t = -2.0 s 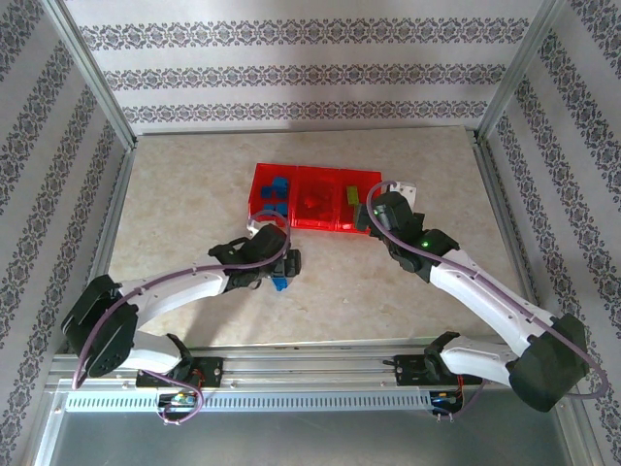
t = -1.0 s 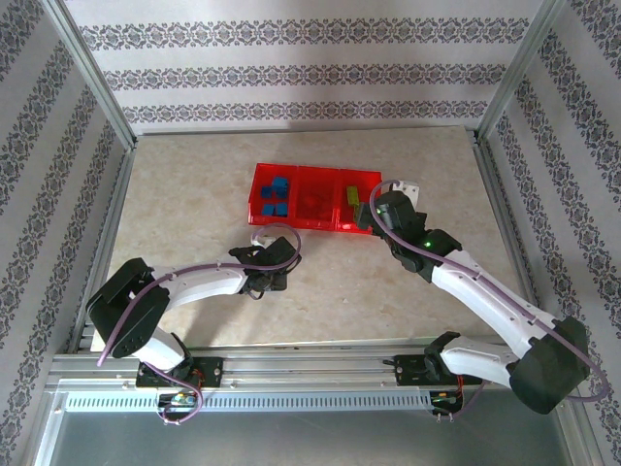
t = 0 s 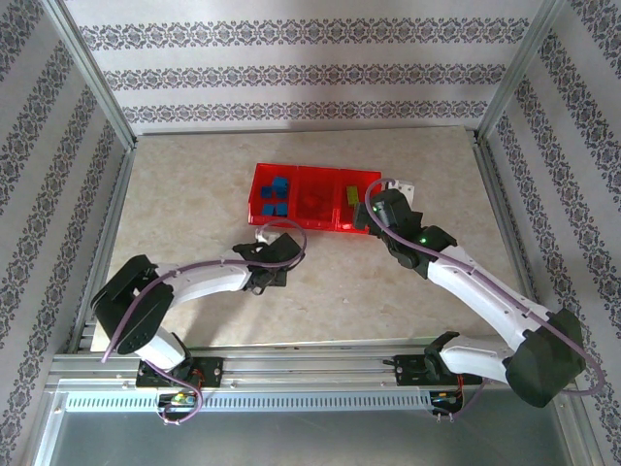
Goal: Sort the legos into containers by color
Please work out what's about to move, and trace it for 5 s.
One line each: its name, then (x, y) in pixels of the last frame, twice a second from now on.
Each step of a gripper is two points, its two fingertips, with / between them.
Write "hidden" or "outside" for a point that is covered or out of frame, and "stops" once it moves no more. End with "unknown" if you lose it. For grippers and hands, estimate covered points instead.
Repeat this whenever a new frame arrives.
robot's left gripper: (264, 271)/(274, 272) (258, 218)/(268, 218) (265, 196)/(276, 196) (269, 195)/(279, 194) (266, 195)/(281, 195) (255, 184)/(276, 181) (199, 213)/(231, 200) (169, 239)/(198, 219) (172, 242)/(201, 222) stops
robot's right gripper: (365, 209)/(401, 216) (366, 208)/(402, 215) (369, 206)/(405, 213) (369, 206)/(405, 213) (369, 206)/(405, 213) (356, 212)/(393, 216) (293, 229)/(328, 221) (268, 245)/(301, 236) (254, 243)/(286, 236) (251, 244)/(282, 236) (258, 248)/(288, 240)

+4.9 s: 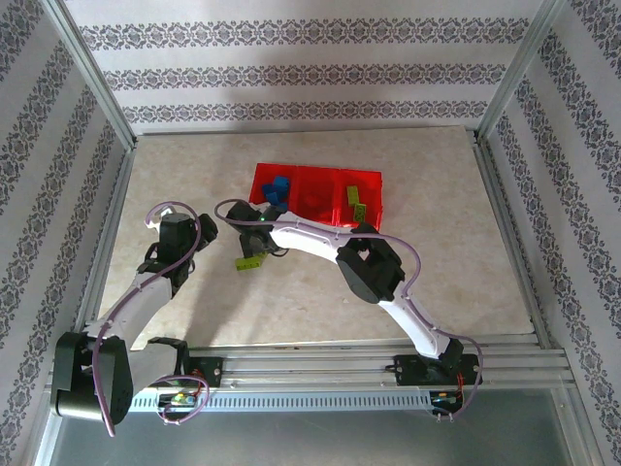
green lego brick: (262, 246) hidden hidden hidden hidden hidden hidden hidden hidden hidden (364, 195)
robot's right gripper: (256, 247)/(287, 239) (264, 249)/(284, 245) (269, 250)/(278, 248) (279, 247)/(287, 245) (326, 214)/(334, 213) (361, 199)/(369, 200) (358, 192)/(367, 192) (361, 193)/(373, 193) (356, 189)/(378, 189) (321, 190)/(357, 185) (274, 223)/(307, 211)

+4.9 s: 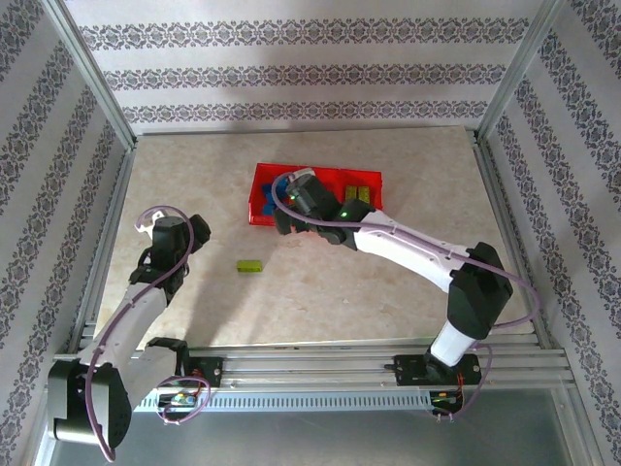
green lego brick: (249, 266) (249, 266) (249, 266) hidden hidden hidden hidden hidden hidden (353, 203) (350, 209)
robot's right gripper: (283, 215)/(317, 204) (251, 246)/(281, 229) (236, 267)/(255, 250) (241, 273)/(256, 259) (248, 271)/(257, 262) (253, 267)/(258, 263) (277, 228)/(283, 226) (346, 201)/(352, 202) (362, 203)/(368, 204) (357, 197)/(363, 197) (349, 201)/(359, 202)

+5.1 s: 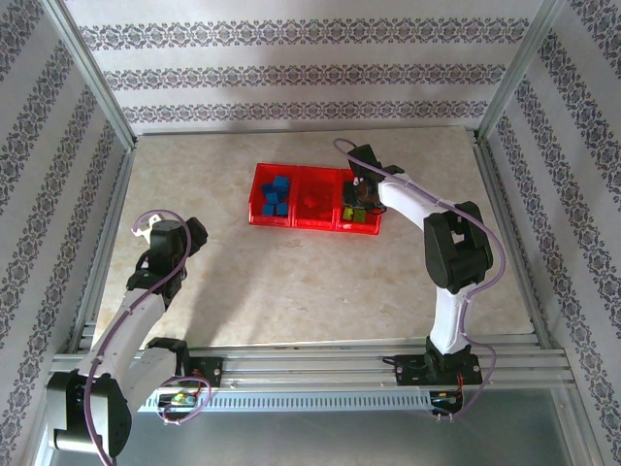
robot's left gripper: (163, 246)/(192, 226) (163, 246)/(192, 226) (157, 245)/(186, 224) (142, 241)/(174, 220) (144, 246)/(178, 229) (141, 249)/(178, 237) (148, 239)/(183, 230) (161, 226)/(196, 221) (177, 221)/(211, 222) (180, 219)/(214, 220) (185, 212)/(218, 214)
robot's right gripper: (349, 201)/(360, 202) (351, 196)/(365, 198) (372, 193)/(403, 197) (405, 205)/(443, 213) (420, 219)/(456, 231) (428, 211)/(464, 223) (426, 204)/(462, 214) (426, 203)/(461, 212) (423, 205)/(459, 214) (422, 207)/(457, 215) (423, 211)/(458, 219)

